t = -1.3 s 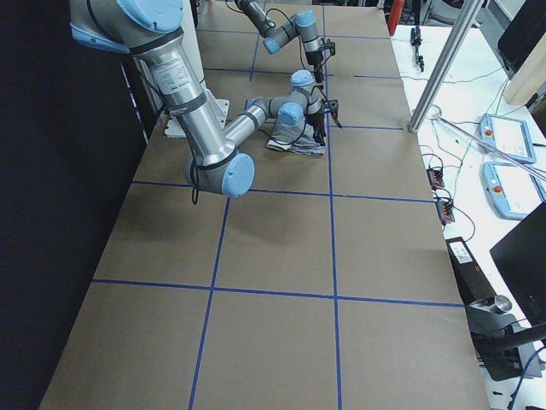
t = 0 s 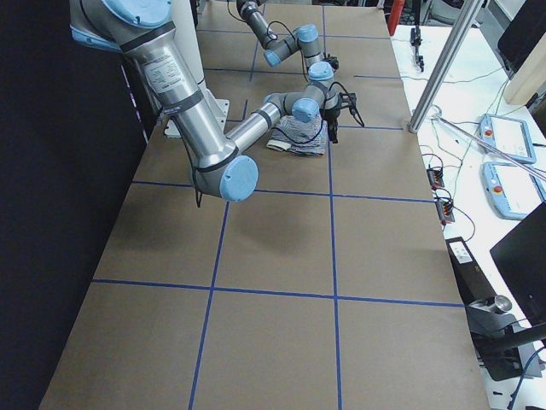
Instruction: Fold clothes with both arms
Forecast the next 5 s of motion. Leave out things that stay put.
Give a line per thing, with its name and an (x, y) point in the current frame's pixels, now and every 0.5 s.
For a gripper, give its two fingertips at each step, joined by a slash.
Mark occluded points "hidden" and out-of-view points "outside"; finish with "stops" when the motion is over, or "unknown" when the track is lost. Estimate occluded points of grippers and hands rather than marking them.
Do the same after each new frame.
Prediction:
robot's left gripper: (322, 105)/(323, 106) (324, 107)/(325, 109) (323, 109)/(325, 112) (319, 112)/(321, 114) (318, 114)/(318, 115) (332, 105)/(332, 105) (334, 104)/(335, 106) (332, 93)/(333, 100) (326, 59)/(322, 67) (329, 11)/(321, 21) outside
robot's right gripper: (335, 127)/(335, 143) (335, 128)/(335, 144) (335, 130)/(335, 146) (335, 131)/(335, 147) (334, 131)/(334, 147) (333, 131)/(334, 147) (333, 131)/(333, 147) (333, 130)/(333, 146) (331, 138)/(334, 154) (330, 173)/(338, 193) (325, 195)/(333, 219)

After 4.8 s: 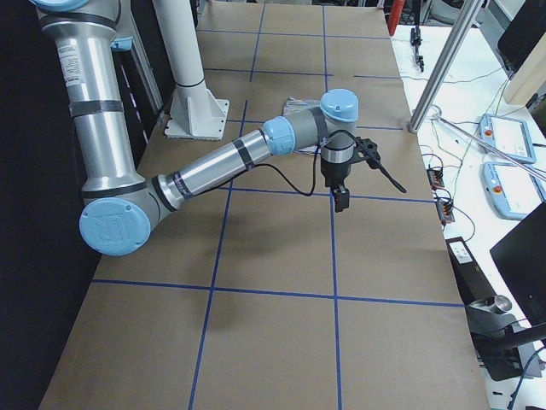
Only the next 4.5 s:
robot's right gripper: (329, 188)/(338, 211) (304, 219)/(308, 245) (282, 245)/(279, 275) (272, 265)/(268, 296) (268, 275)/(264, 306) stops

